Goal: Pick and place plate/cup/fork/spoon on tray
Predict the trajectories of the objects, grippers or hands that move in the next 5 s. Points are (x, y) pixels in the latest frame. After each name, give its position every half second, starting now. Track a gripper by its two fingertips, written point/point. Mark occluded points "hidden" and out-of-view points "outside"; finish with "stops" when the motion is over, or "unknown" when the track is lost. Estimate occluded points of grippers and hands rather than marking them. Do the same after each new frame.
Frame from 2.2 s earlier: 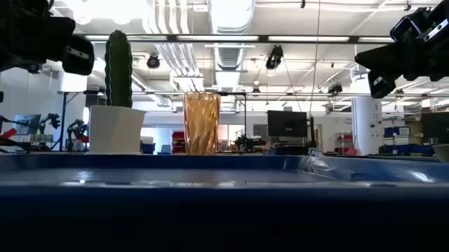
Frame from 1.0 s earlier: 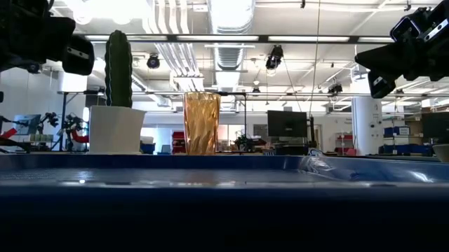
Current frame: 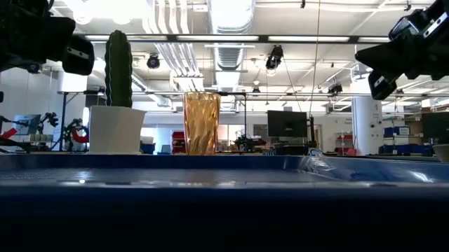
robot's left gripper: (58, 28)/(58, 28) (58, 28)/(58, 28) (58, 1)/(58, 1) outside outside outside outside outside outside stops
robot's right gripper: (357, 59)/(357, 60) (352, 46)/(352, 46) (352, 23)/(352, 23) (350, 18)/(350, 18) outside (333, 43)/(336, 47) (417, 54)/(418, 60) outside outside outside (446, 125)/(439, 129)

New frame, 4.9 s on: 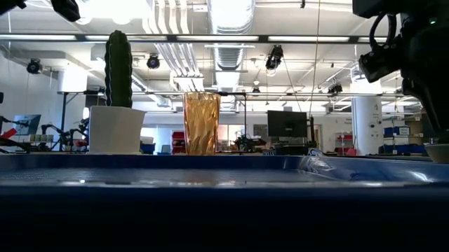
blue plastic tray: (224, 189) (224, 189) (224, 189) (207, 190) (185, 193) stops
dark round plate: (439, 153) (439, 153) (439, 153) (410, 154) (372, 88) (277, 17) (166, 67) (125, 138) (105, 152) (112, 152) (112, 150)
robot's right gripper: (446, 124)/(440, 128) outside/(441, 144) outside outside (380, 62)/(380, 62) (283, 32)/(283, 32) (186, 86)/(186, 86) (172, 123)/(172, 123) (158, 128)/(158, 128) (168, 148)/(169, 148) (159, 123)/(165, 128)

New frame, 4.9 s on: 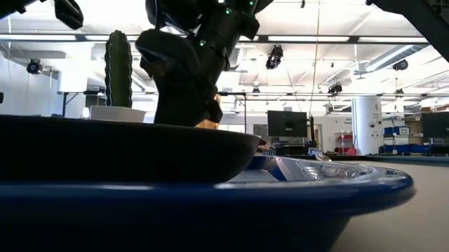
blue plastic tray: (182, 193) (182, 193) (183, 193) (190, 193) (216, 193) (221, 193) (221, 193) (228, 195) (232, 192) stops
dark round plate: (112, 150) (112, 150) (112, 150) (128, 150) (210, 146) (227, 146) (227, 146) (288, 145) (323, 147) stops
robot's left gripper: outside outside outside outside outside outside outside outside outside outside (173, 37)/(172, 36)
robot's right gripper: (158, 131)/(163, 135) (240, 122)/(241, 122) (262, 152)/(262, 152) (274, 177)/(274, 177) (355, 158)/(355, 158) (327, 119)/(327, 119) (352, 159)/(352, 159) (420, 177)/(420, 177) (424, 146)/(424, 146) outside outside

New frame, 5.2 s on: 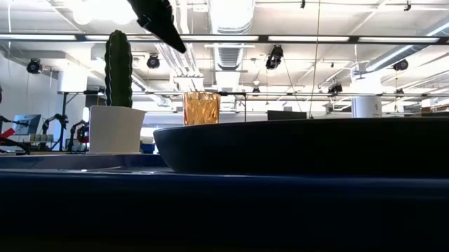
amber faceted cup: (201, 125) (201, 125) (201, 124) (197, 123) (184, 98) (159, 42) (155, 66) (151, 90) (147, 111) stops
robot's left gripper: (180, 47)/(179, 47) (187, 66)/(186, 65) (189, 86)/(188, 86) (191, 101)/(189, 102) (196, 72)/(196, 72) outside (118, 45)/(118, 45) (140, 67)/(140, 67) (142, 74)/(142, 73) (159, 49)/(154, 46) outside

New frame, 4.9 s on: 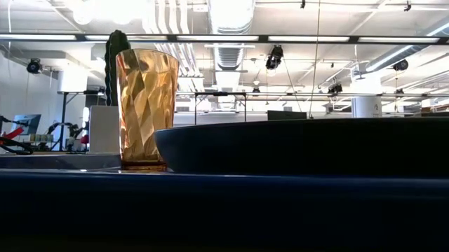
dark round plate: (323, 147) (323, 147) (323, 147) (323, 147) (327, 148) (335, 148) stops
amber faceted cup: (147, 110) (147, 110) (147, 110) (147, 110) (150, 110) (156, 110) stops
robot's right gripper: outside (377, 27)/(377, 27) (398, 131)/(398, 131) (381, 153)/(381, 153) (401, 158)/(401, 158) (401, 150)/(401, 150) outside outside outside outside outside

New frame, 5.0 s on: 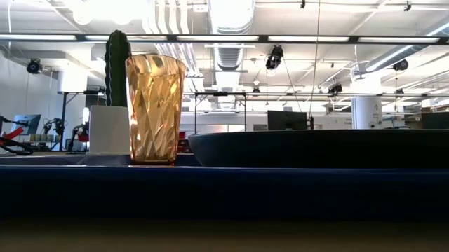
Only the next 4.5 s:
dark round plate: (338, 149) (338, 149) (338, 149) (336, 148) (270, 148) (251, 148) (251, 148) (251, 148) (216, 148) (173, 148)
amber faceted cup: (154, 110) (154, 110) (154, 110) (154, 110) (126, 110) (120, 110) stops
robot's right gripper: outside (445, 92)/(445, 92) (419, 122)/(419, 122) (410, 163)/(410, 163) (363, 175)/(363, 175) (346, 162)/(346, 162) (364, 135)/(364, 135) (354, 139)/(354, 139) (326, 154)/(326, 155) (302, 127)/(302, 128)

